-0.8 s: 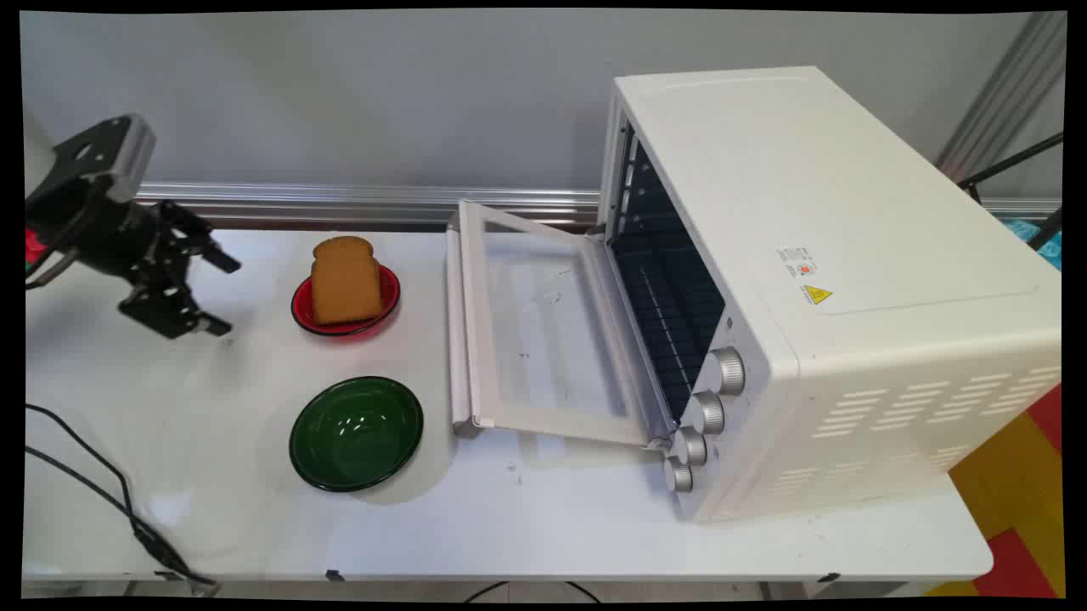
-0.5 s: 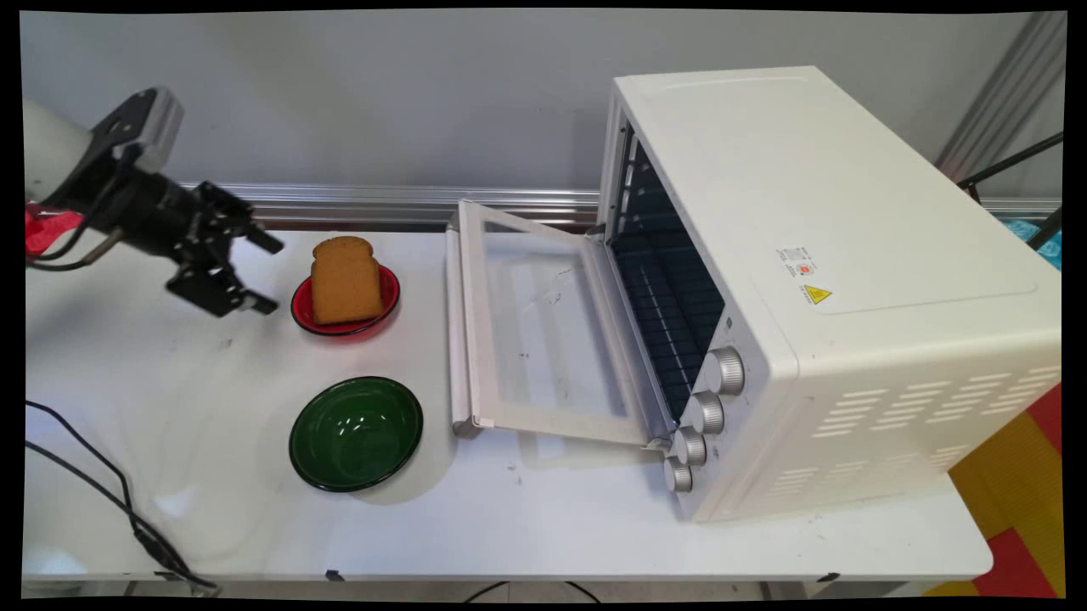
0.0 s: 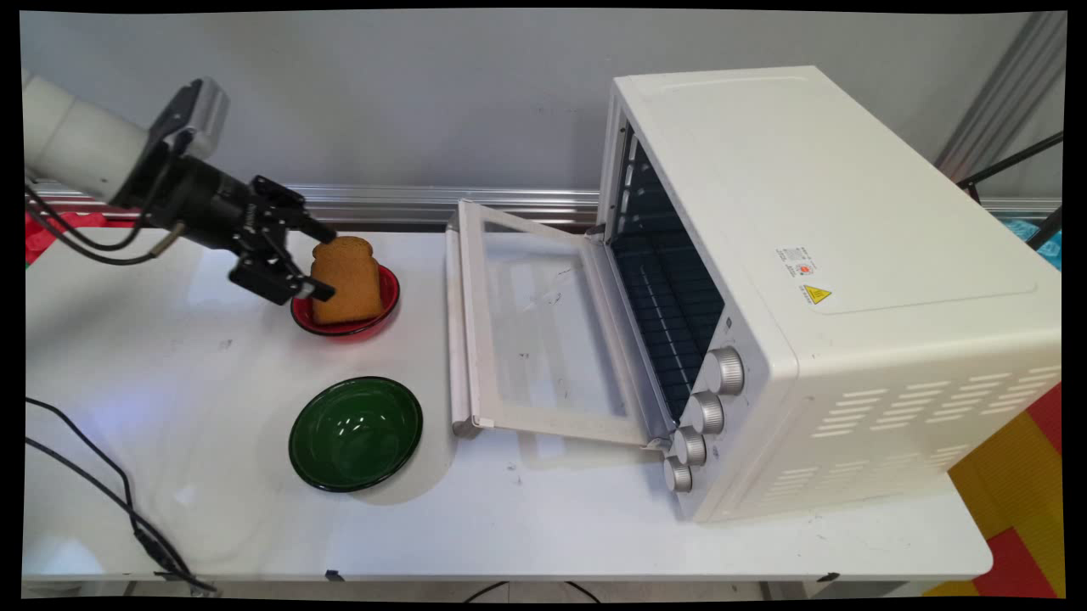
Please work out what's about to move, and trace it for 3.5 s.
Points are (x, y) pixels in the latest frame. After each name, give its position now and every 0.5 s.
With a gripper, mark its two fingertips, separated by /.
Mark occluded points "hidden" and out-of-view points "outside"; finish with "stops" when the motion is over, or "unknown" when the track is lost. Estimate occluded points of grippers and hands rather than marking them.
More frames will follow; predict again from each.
white oven door with glass window: (542, 328) (542, 328) (542, 328) (542, 328) (542, 328) (543, 326) (555, 310) (568, 294)
black robot gripper: (331, 236)/(329, 294) (366, 258)/(366, 313) (387, 285)/(389, 321) (403, 311)/(400, 319) (436, 323)/(433, 329) (460, 322)/(458, 329) (480, 295)/(479, 302) (501, 267)/(499, 274)

